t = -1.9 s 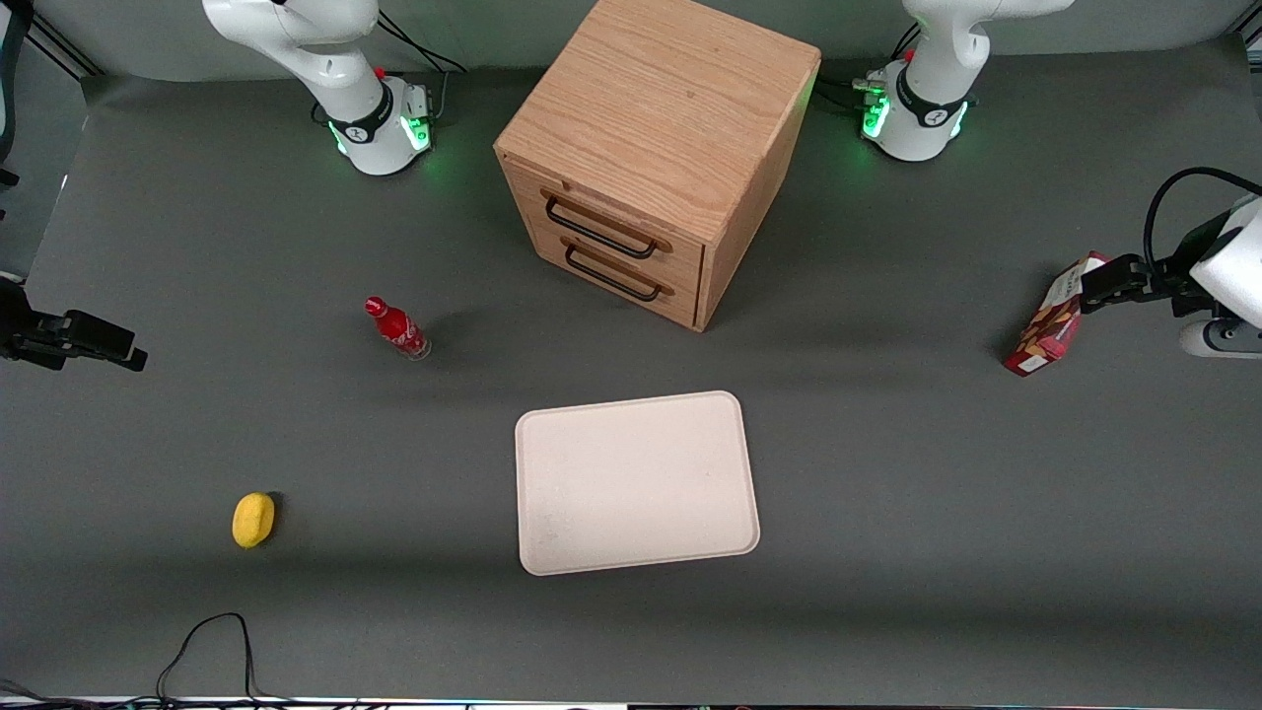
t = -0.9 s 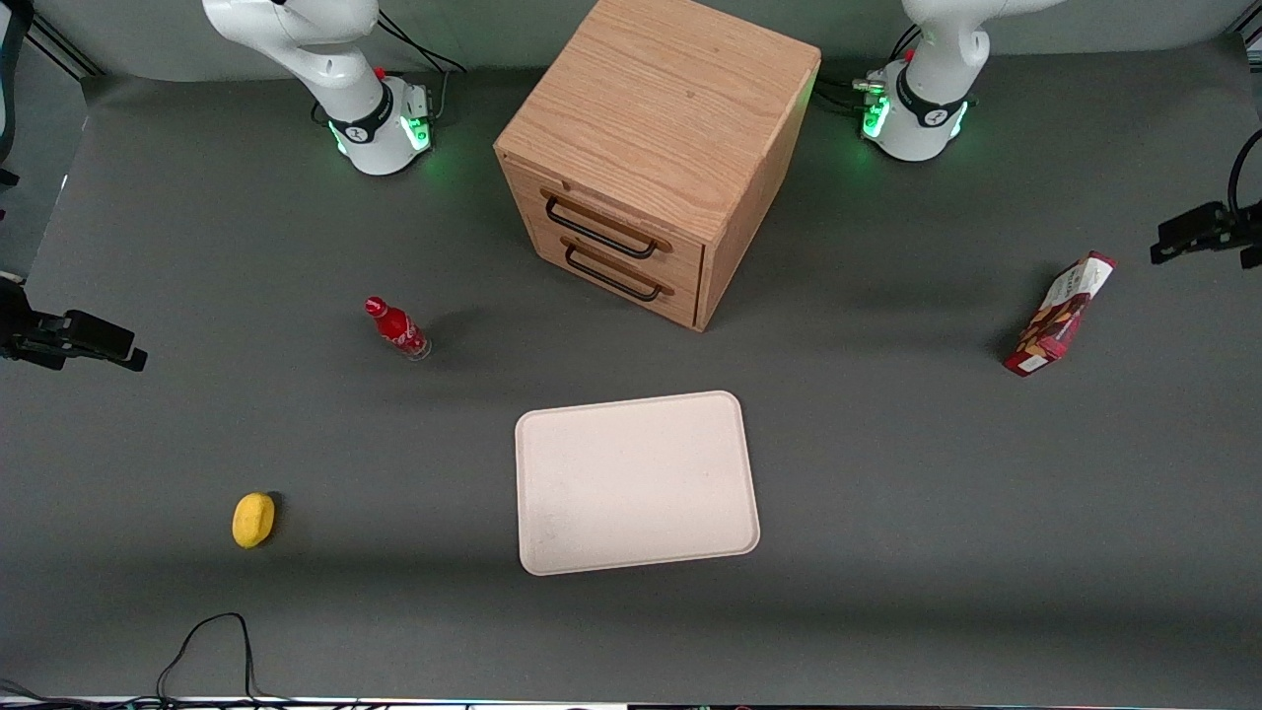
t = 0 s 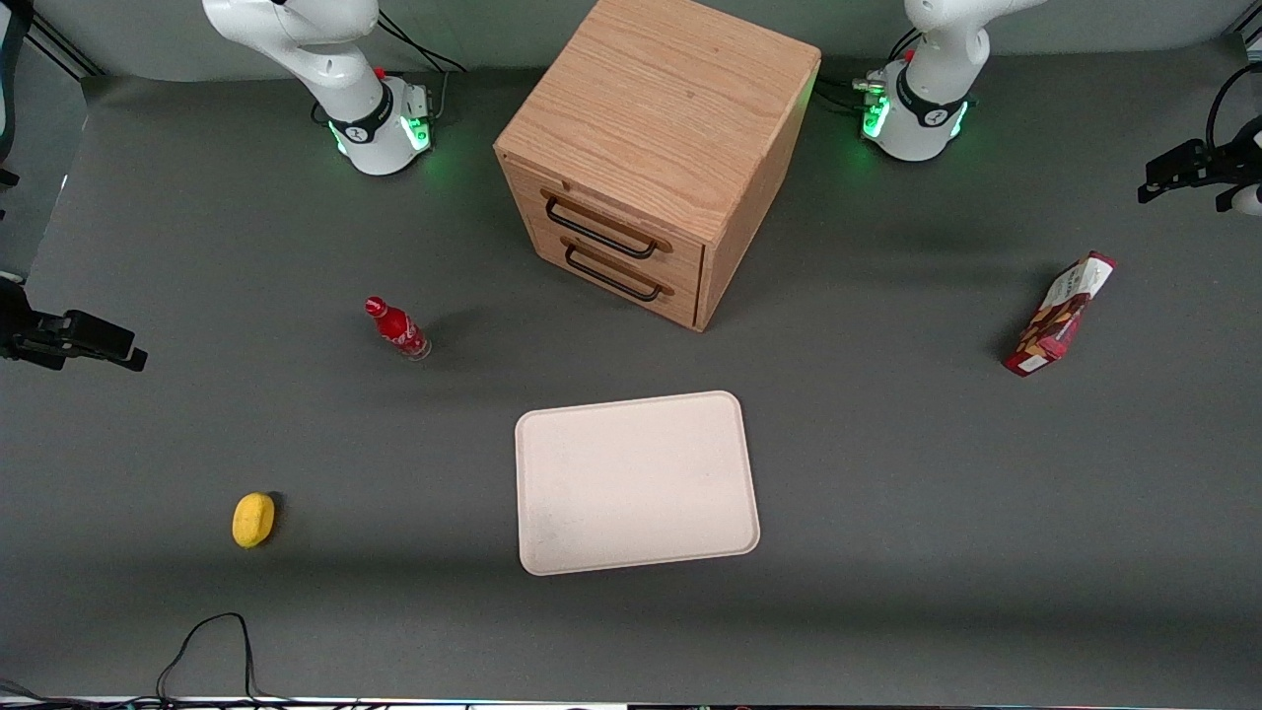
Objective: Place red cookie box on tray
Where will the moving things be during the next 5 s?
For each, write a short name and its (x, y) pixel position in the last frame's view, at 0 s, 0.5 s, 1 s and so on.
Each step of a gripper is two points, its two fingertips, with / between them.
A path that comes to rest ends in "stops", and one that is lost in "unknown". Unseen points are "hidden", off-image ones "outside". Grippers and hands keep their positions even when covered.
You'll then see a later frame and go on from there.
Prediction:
red cookie box: (1059, 316) (1059, 316) (1059, 316) (1059, 316) (1059, 316) (1059, 316) (1058, 317) (1085, 306) (1143, 283) (1238, 244) (1137, 303)
gripper: (1144, 196)/(1216, 204) (1153, 188)/(1222, 218) (1148, 193)/(1205, 237) (1097, 237)/(1148, 277) (1065, 273)/(1111, 310) (1053, 289)/(1097, 325) (1059, 302)/(1079, 318) (1073, 309)/(1075, 310) (1169, 266)/(1171, 268) outside (1154, 306)/(1156, 307)

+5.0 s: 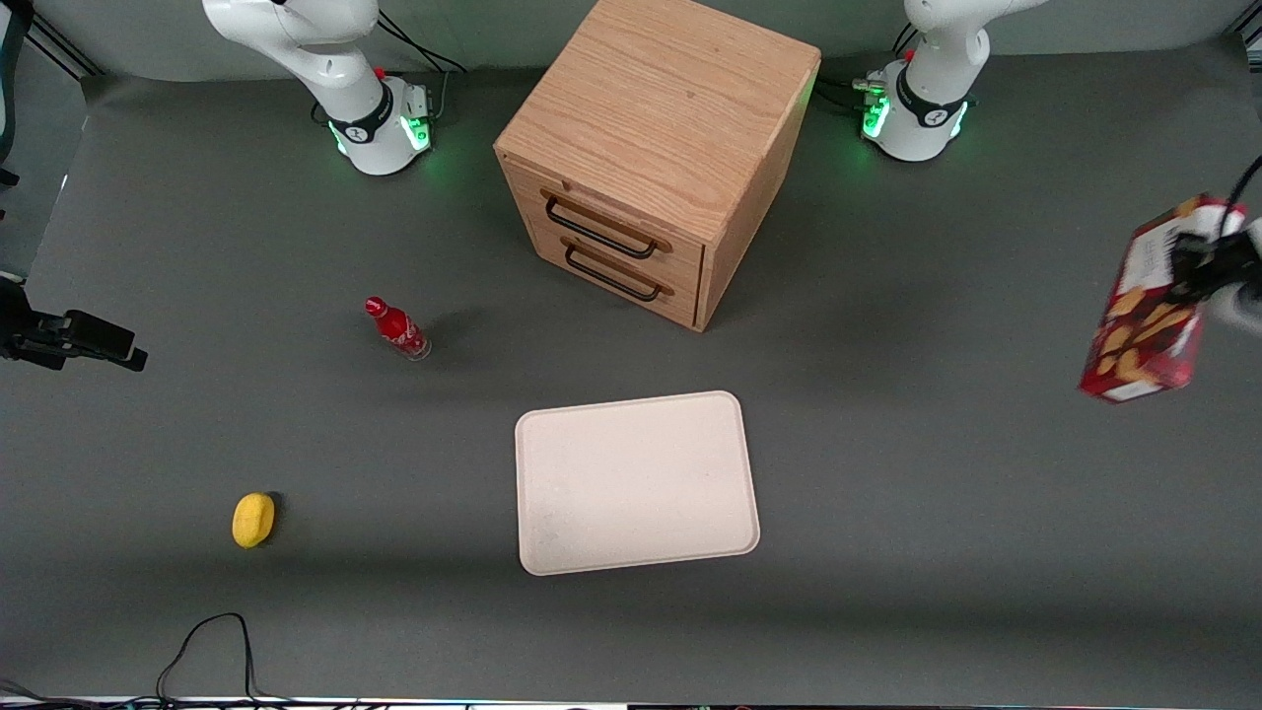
red cookie box: (1159, 300) (903, 331) (769, 374) (736, 427) (723, 458) stops
gripper: (1172, 297)/(1175, 297) (893, 346)/(895, 347) (739, 345)/(741, 345) (736, 426)/(738, 426) (725, 458)/(726, 458) (714, 465)/(733, 464) (719, 429)/(783, 421) (794, 342)/(874, 333) (1000, 309)/(1084, 307) (1037, 324)/(1119, 322) (1066, 333)/(1149, 329)

